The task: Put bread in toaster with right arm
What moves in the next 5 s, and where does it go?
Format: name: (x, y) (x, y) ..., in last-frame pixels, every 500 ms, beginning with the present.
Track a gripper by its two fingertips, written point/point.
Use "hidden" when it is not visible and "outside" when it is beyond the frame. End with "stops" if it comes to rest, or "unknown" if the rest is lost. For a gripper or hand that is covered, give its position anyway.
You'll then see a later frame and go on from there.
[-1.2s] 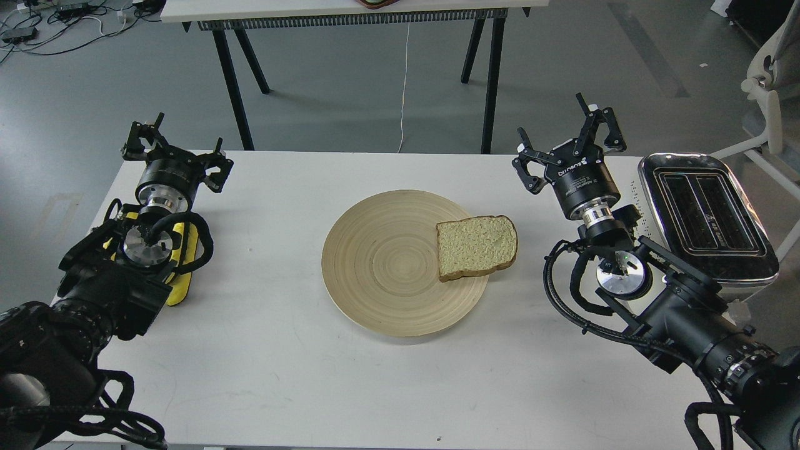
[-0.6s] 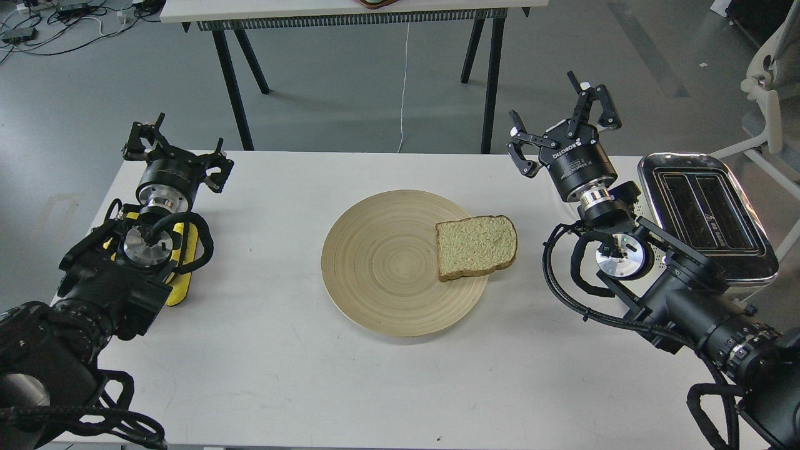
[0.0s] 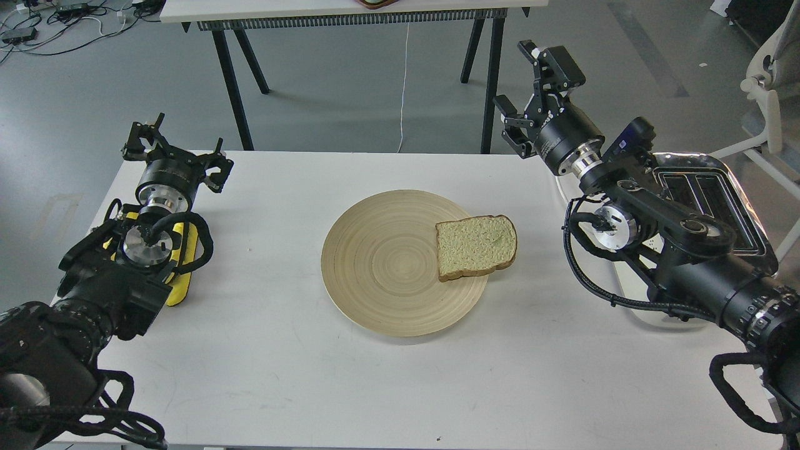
slice of bread: (475, 246) (475, 246) (475, 246) (475, 246) (475, 246) (473, 246) (477, 229) (553, 123) (679, 40) (758, 120) (734, 169)
robot's right gripper: (524, 52)/(501, 100) (531, 132)/(519, 173) (537, 158)/(532, 197) (541, 179)/(538, 217) (515, 207)/(516, 237) (502, 224)/(504, 241) (502, 226)/(503, 231) (586, 56)/(586, 61) outside outside (763, 129)/(768, 132)

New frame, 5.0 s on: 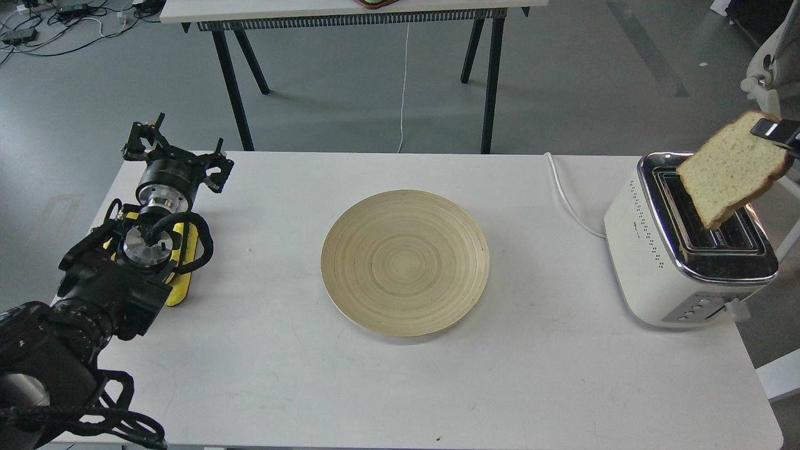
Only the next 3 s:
slice of bread: (734, 169) (730, 175) (722, 186) (699, 198) (681, 212) stops
robot's right gripper: (763, 129)/(768, 132) (759, 137)/(764, 139) (749, 147)/(755, 150) (724, 146)/(754, 166) outside/(756, 42) outside/(596, 55) (592, 92)/(541, 124)

